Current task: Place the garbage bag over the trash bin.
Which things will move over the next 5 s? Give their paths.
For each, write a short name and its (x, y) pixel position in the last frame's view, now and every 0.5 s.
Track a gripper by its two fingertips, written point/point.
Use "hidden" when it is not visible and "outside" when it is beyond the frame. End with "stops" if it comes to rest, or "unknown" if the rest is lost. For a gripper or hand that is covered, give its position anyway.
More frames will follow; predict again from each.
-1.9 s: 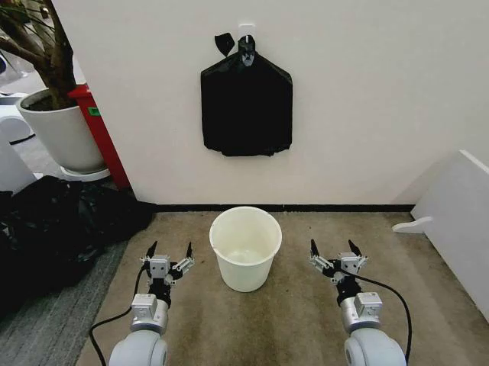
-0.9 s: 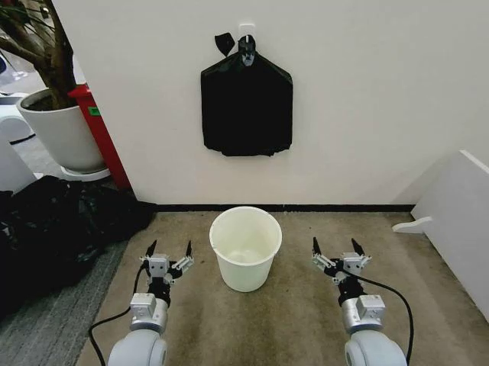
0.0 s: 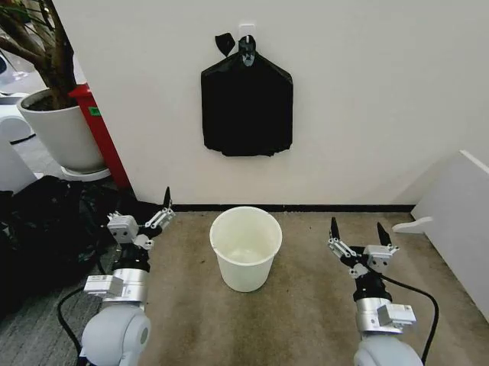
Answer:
robot's left gripper: (129, 194)/(167, 191) (125, 199)/(161, 193) (118, 209)/(156, 202) (119, 214)/(156, 208) (118, 215)/(155, 209) (118, 217)/(154, 211) (116, 219)/(152, 212) (117, 220)/(154, 213) (117, 221)/(153, 214) (117, 222)/(153, 214) (113, 221)/(150, 214)
robot's right gripper: (373, 222)/(335, 219) (362, 209)/(325, 209) (315, 158)/(289, 154) (279, 98)/(251, 96) (264, 64)/(238, 65) (263, 57)/(242, 59) (254, 52)/(240, 54) (255, 56)/(243, 58) (256, 56)/(244, 58) (250, 58)/(250, 58) (236, 71)/(236, 71)

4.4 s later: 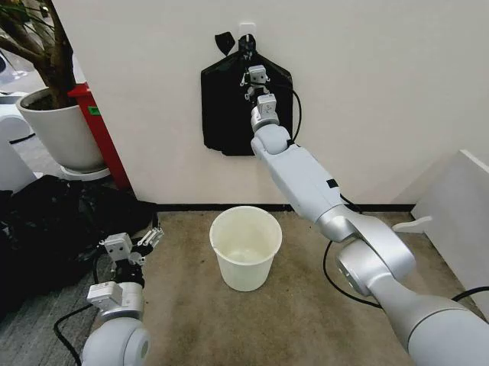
robot's right gripper: (250, 58)/(249, 58) (242, 68)/(242, 68) (234, 96)/(234, 96) (240, 133)/(240, 133) (236, 155)/(236, 155) (233, 177)/(233, 177) (232, 184)/(232, 184) (248, 171)/(240, 174) (257, 143)/(233, 155) (257, 134)/(237, 145) (254, 129)/(247, 133)

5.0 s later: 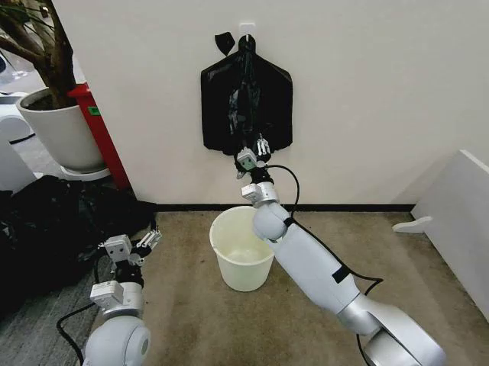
black garbage bag: (246, 109) (248, 109) (249, 109) (250, 109) (251, 108) (251, 108) (250, 108) (248, 109) (246, 109) (245, 108) (234, 108)
robot's left gripper: (115, 224)/(151, 217) (116, 225)/(152, 217) (116, 225)/(152, 218) (116, 225)/(151, 218) (118, 226)/(153, 218) (120, 226)/(155, 218) (118, 226)/(153, 219) (118, 226)/(153, 219) (116, 226)/(152, 219) (136, 190)/(168, 188) (147, 135)/(175, 138)
robot's right gripper: (254, 129)/(247, 133) (262, 123)/(250, 129) (277, 114)/(251, 127) (277, 121)/(256, 136) (269, 117)/(259, 124) (275, 121)/(271, 124) (272, 127)/(260, 135) (261, 127)/(254, 132) (259, 131)/(257, 132) (249, 122)/(249, 122) (238, 111)/(238, 111)

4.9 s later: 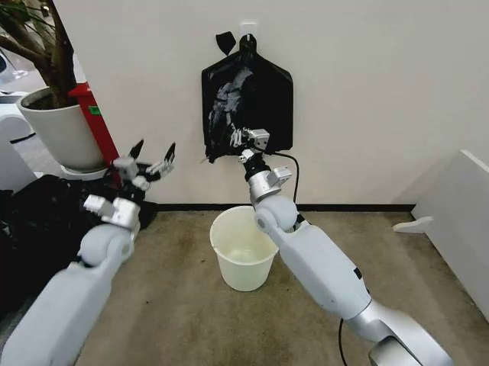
black garbage bag: (234, 108) (237, 108) (240, 108) (239, 108) (234, 110) (230, 137) (230, 162) (236, 180) (246, 205) (251, 206) (260, 198)
robot's left gripper: (143, 140)/(172, 143) (183, 122)/(207, 129) (218, 114)/(236, 124) (225, 119)/(230, 122) (204, 113)/(204, 113) (190, 130)/(190, 130) (176, 143)/(176, 143) (190, 162)/(190, 162) (210, 192)/(210, 192) (216, 187)/(216, 187) (224, 195)/(224, 195)
robot's right gripper: (234, 113)/(234, 113) (244, 112)/(244, 112) (245, 112)/(245, 112) (246, 113)/(246, 113) (257, 118)/(257, 117) (266, 144)/(266, 144) (284, 167)/(284, 167) (280, 167)/(280, 167) (294, 194)/(294, 194) (289, 187)/(289, 187) (299, 180)/(298, 180)

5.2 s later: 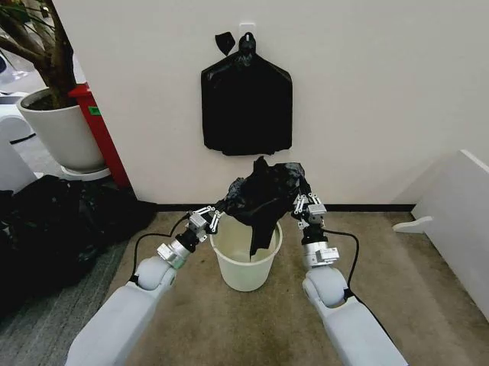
black garbage bag: (265, 197) (262, 205) (257, 214) (247, 226) (244, 233) (245, 231) (246, 242) stops
robot's left gripper: (227, 198)/(228, 198) (226, 199)/(226, 200) (223, 211)/(223, 211) (210, 236)/(210, 236) (202, 244)/(202, 245) (198, 238)/(198, 238) (200, 253)/(200, 254) (205, 255)/(205, 255) (203, 256)/(203, 256) (191, 244)/(202, 254) (167, 218)/(190, 237)
robot's right gripper: (302, 179)/(301, 179) (304, 188)/(304, 188) (288, 205)/(288, 205) (282, 231)/(282, 231) (283, 250)/(283, 250) (291, 253)/(290, 253) (288, 273)/(288, 273) (295, 263)/(295, 263) (296, 259)/(295, 260) (295, 262)/(278, 273) (308, 234)/(281, 250)

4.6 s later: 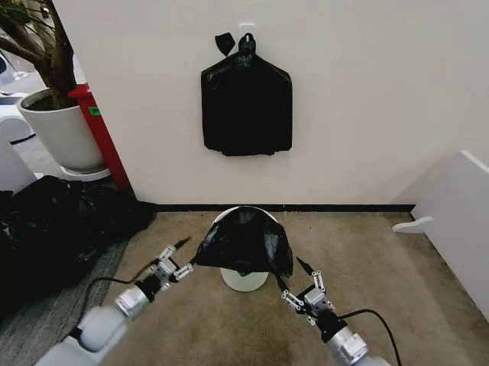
black garbage bag: (246, 244) (246, 244) (246, 244) (246, 244) (246, 244) (248, 242) (257, 240) (265, 240) (261, 239) (258, 238) (258, 238)
white trash bin: (245, 247) (245, 247) (245, 247) (245, 247) (245, 247) (248, 245) (264, 243) (279, 243) (276, 244) stops
robot's left gripper: (187, 238)/(199, 251) (162, 211)/(186, 229) (152, 211)/(180, 227) (143, 214)/(172, 226) (142, 216)/(171, 227) (138, 215)/(168, 224) (141, 216)/(171, 225) (145, 215)/(175, 223) (146, 216)/(176, 225) (150, 217)/(179, 226) (150, 218)/(179, 227)
robot's right gripper: (295, 260)/(277, 273) (313, 219)/(285, 231) (288, 193)/(268, 202) (280, 199)/(263, 210) (276, 210)/(265, 217) (271, 217)/(269, 218) (298, 221)/(297, 220) (308, 247)/(308, 246) (305, 244)/(301, 240) (302, 209)/(281, 205) (286, 216)/(264, 217)

